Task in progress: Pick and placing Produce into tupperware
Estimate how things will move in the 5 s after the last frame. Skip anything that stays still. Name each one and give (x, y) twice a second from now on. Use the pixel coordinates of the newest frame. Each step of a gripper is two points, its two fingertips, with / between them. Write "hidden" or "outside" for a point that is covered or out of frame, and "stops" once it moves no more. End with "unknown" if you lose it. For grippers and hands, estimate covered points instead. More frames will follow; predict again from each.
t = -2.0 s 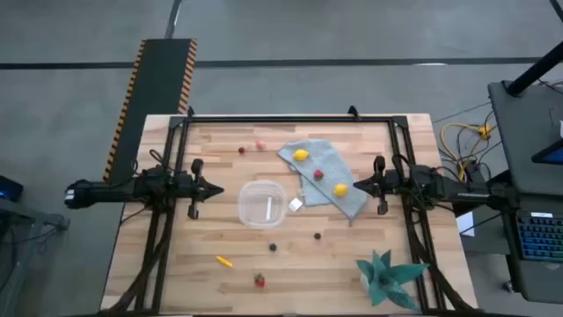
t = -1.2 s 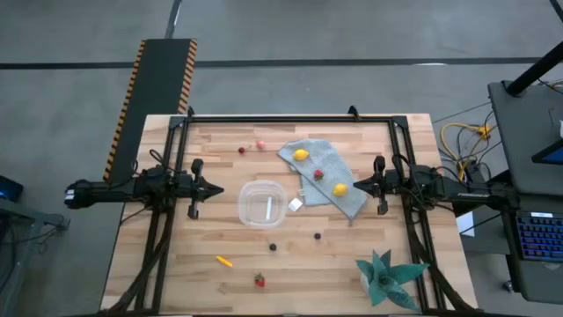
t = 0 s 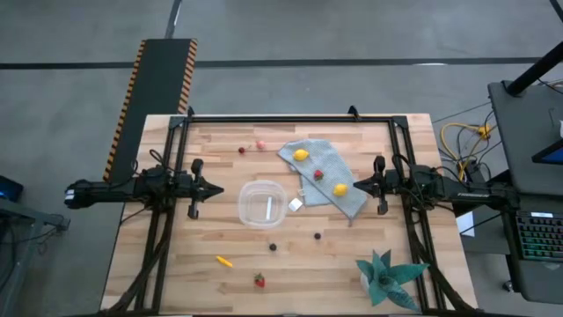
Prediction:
robot's right gripper: (353, 184)/(353, 184) (353, 184)/(353, 184) (353, 184)/(353, 184) (353, 184)/(353, 184) (356, 179)/(356, 175) (346, 180)/(346, 167) (348, 178)/(346, 166) (345, 189)/(342, 177) (344, 198)/(339, 184) stops

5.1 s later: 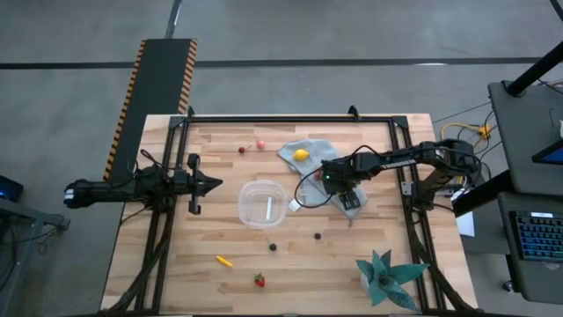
yellow lemon: hidden hidden hidden hidden hidden (278, 193) hidden hidden (268, 201) (275, 205) (276, 212)
robot's right gripper: (340, 196)/(337, 185) (341, 192)/(339, 182) (337, 189)/(336, 179) (311, 180)/(312, 170) (292, 194)/(292, 183) (274, 200)/(273, 190) (271, 202)/(269, 191) (271, 202)/(269, 191) (271, 205)/(268, 193) (271, 198)/(268, 186) (288, 173)/(288, 161)

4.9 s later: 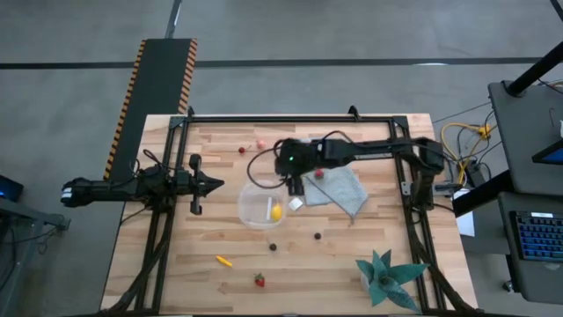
red strawberry: (318, 175) hidden (318, 175) (318, 175) (318, 175) hidden hidden hidden hidden hidden (271, 191)
robot's right gripper: (281, 178)/(280, 166) (308, 170)/(312, 159) (310, 169)/(317, 161) (314, 176)/(322, 167) (315, 177)/(322, 169) (318, 177)/(325, 169) (320, 176)/(324, 171) (321, 174)/(325, 170) (311, 168)/(315, 164) (281, 174)/(284, 169) (270, 190)/(272, 185)

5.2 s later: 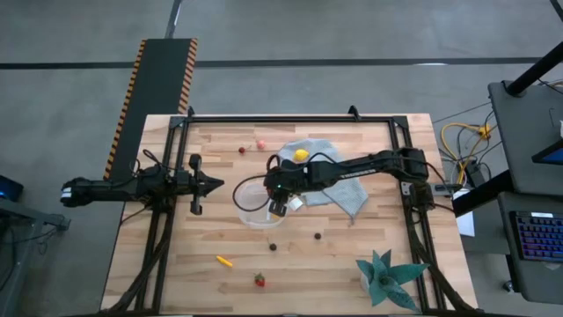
robot's right gripper: (270, 193)/(272, 188) (272, 198)/(273, 192) (272, 198)/(274, 192) (272, 198)/(274, 192) (272, 200)/(274, 190) (269, 196)/(271, 185) (273, 171)/(274, 158) (294, 157)/(296, 139) (303, 160)/(301, 142) (301, 163)/(299, 147) (301, 164)/(299, 149)

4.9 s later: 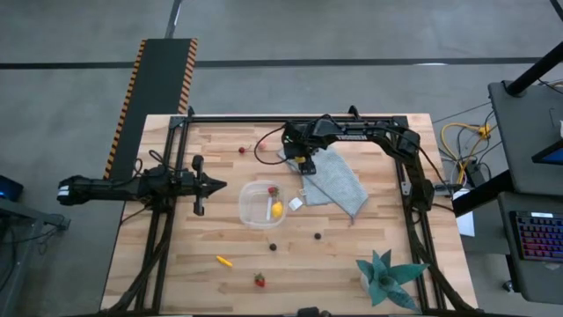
robot's right gripper: (301, 165)/(300, 149) (300, 165)/(298, 149) (302, 165)/(300, 151) (301, 164)/(300, 156) (298, 157)/(297, 148) (287, 166)/(286, 156) (271, 186)/(270, 175) (265, 197)/(264, 187) (267, 204)/(265, 195) stops

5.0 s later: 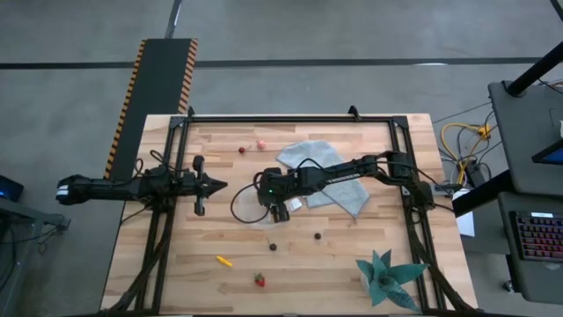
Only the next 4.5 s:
robot's right gripper: (266, 206)/(264, 193) (265, 205)/(263, 191) (263, 194)/(261, 180) (271, 186)/(269, 171) (298, 190)/(296, 175) (310, 213)/(308, 197) (321, 225)/(320, 211) (316, 238)/(316, 224) stops

